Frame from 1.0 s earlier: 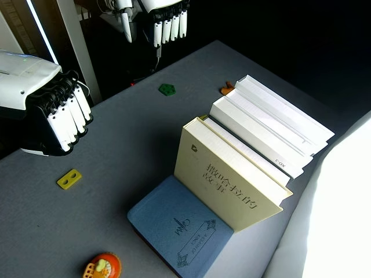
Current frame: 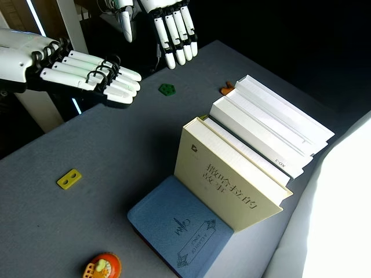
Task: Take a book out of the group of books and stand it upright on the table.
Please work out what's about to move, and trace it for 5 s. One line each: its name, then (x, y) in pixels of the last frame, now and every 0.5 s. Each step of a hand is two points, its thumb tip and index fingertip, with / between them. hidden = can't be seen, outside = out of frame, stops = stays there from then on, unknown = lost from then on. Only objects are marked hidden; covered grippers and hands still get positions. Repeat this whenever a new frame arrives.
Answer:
black hardcover book: (230, 169) (230, 169) (230, 169) (230, 169) (230, 169) (230, 169) (230, 169) (224, 163) (211, 154) (198, 144) (190, 140)
left robot hand: (8, 107)/(141, 78) (37, 102)/(157, 77) (65, 97)/(172, 77) (95, 102)/(199, 90) (128, 110)/(212, 106) (141, 115)/(213, 116) (142, 116)/(212, 118) (121, 114)/(202, 114) (101, 108)/(186, 110) (83, 101)/(169, 106) (70, 100)/(157, 106)

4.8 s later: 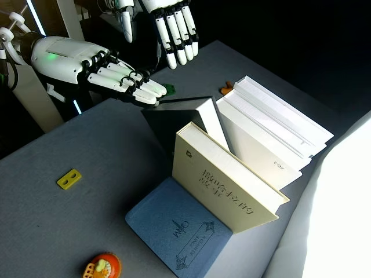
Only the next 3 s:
black hardcover book: (190, 138) (189, 142) (188, 146) (187, 150) (187, 154) stops
left robot hand: (72, 97)/(159, 103) (66, 105)/(153, 111) (60, 107)/(147, 114) (55, 102)/(141, 111) (49, 97)/(136, 108) (42, 90)/(126, 99) (38, 96)/(87, 100)
right robot hand: (130, 42)/(173, 68) (130, 42)/(173, 68) (130, 42)/(173, 68) (130, 42)/(174, 68) (130, 42)/(174, 68) (132, 42)/(159, 63) (139, 41)/(159, 46)

